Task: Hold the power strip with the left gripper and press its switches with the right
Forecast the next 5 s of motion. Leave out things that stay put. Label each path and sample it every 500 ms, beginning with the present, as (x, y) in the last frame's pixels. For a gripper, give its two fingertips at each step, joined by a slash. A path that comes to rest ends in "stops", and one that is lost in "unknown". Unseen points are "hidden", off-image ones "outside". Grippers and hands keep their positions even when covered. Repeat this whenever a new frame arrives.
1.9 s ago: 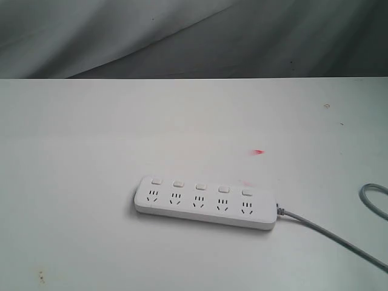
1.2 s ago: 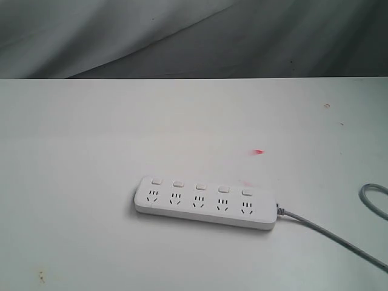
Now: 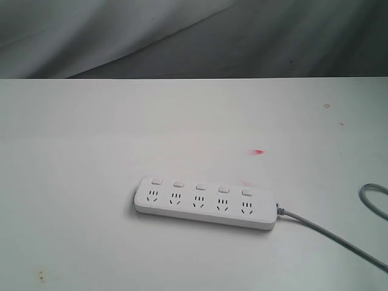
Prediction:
robot's left gripper: outside (63, 24)/(64, 24) (22, 77)/(22, 77) (25, 82)/(25, 82) (24, 87)/(24, 87) (66, 155)/(66, 156) (109, 161)/(103, 180) (137, 154)/(119, 200) (155, 161)/(137, 204) (156, 172)/(139, 214) (156, 175)/(145, 207)

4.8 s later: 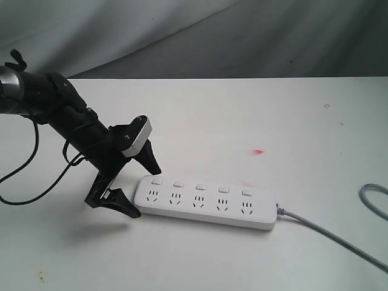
robot's left gripper: (156, 174)/(140, 214) (157, 174)/(146, 205) stops
robot's right gripper: outside outside outside outside outside outside outside outside outside outside (289, 84)/(291, 82)

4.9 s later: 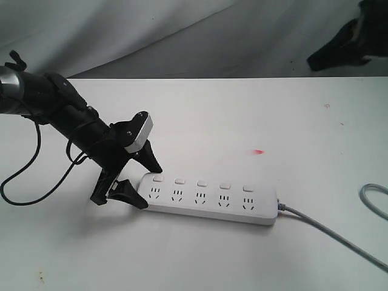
robot's right gripper: (310, 67)/(310, 66) (229, 120)/(239, 105) (181, 150)/(190, 130) (165, 170)/(173, 148) (147, 167)/(155, 144) (155, 177)/(162, 154) (155, 178)/(162, 155) (156, 182)/(162, 159) (149, 182)/(156, 159) (166, 152)/(171, 129) (174, 180)/(179, 157)

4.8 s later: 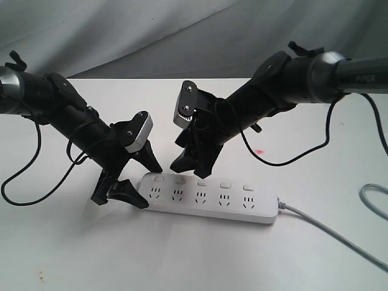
robot's right gripper: (173, 170)/(177, 146) (175, 179)/(180, 156) (176, 178)/(180, 155) (178, 184)/(184, 162) (187, 163)/(192, 141) (196, 174)/(201, 152) (198, 174)/(204, 152) (197, 179)/(203, 158) (196, 182)/(201, 161) (203, 184)/(207, 162) (196, 178)/(201, 156)

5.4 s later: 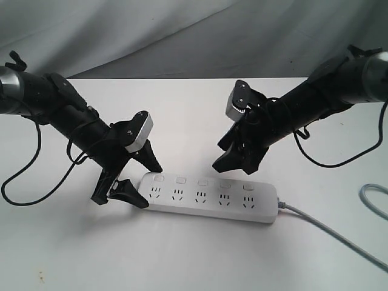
robot's right gripper: (215, 170)/(219, 150) (222, 181)/(226, 160) (223, 181)/(227, 160) (222, 183)/(227, 162) (226, 184)/(232, 162) (225, 188)/(229, 164) (215, 177)/(222, 156) (243, 165)/(247, 146) (245, 176)/(251, 155) stops

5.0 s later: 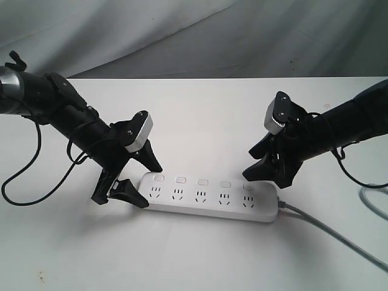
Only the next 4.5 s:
robot's right gripper: (246, 178)/(251, 158) (242, 186)/(247, 165) (237, 173)/(244, 152) (245, 186)/(251, 166) (251, 189)/(257, 167) (242, 188)/(249, 166) (237, 139)/(249, 120) outside outside outside

